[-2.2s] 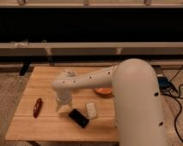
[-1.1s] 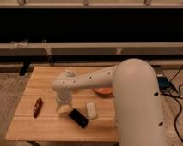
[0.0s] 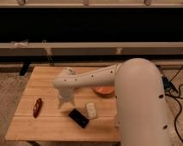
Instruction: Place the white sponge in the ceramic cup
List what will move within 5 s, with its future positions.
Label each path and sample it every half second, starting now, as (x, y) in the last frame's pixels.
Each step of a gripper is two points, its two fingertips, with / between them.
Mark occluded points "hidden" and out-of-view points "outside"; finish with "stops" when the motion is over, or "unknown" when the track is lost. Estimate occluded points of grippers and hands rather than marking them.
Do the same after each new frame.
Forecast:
white sponge: (91, 110) (91, 110) (91, 110) (91, 110) (91, 110) (90, 111) (88, 110) (86, 105) (82, 95) (79, 84) (79, 79)
robot's right gripper: (59, 110)/(75, 106) (72, 103)/(87, 98) (81, 103)/(96, 99) (85, 105)/(100, 102) (85, 107)/(100, 104) (83, 110)/(98, 106) (87, 109)/(93, 108) (86, 103)/(87, 103) (80, 91)/(81, 91) (78, 81)/(79, 81) (77, 76)/(78, 75)

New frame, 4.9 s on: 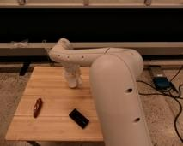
white sponge: (79, 80) (79, 76) (80, 73) (80, 73) (80, 73) (80, 73) (80, 73) (80, 73) (80, 73) (78, 72) (73, 71)
robot's right gripper: (77, 77)/(78, 76) (78, 74)/(79, 74) (78, 71)/(79, 70) (77, 71)/(78, 70) (78, 71)/(78, 70) (78, 71)/(78, 70) (78, 71)/(78, 70) (78, 71)/(78, 70) (78, 71)/(78, 70) (75, 69)/(76, 69) (69, 68)/(70, 67)

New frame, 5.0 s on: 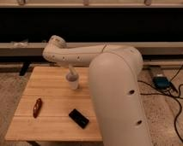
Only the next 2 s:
white sponge: (73, 71) (71, 71) (72, 72) (73, 75) (73, 79)
robot's right gripper: (69, 68)/(70, 67) (64, 70)/(70, 65) (61, 73)/(75, 63) (61, 73)/(76, 64) (61, 72)/(76, 62)

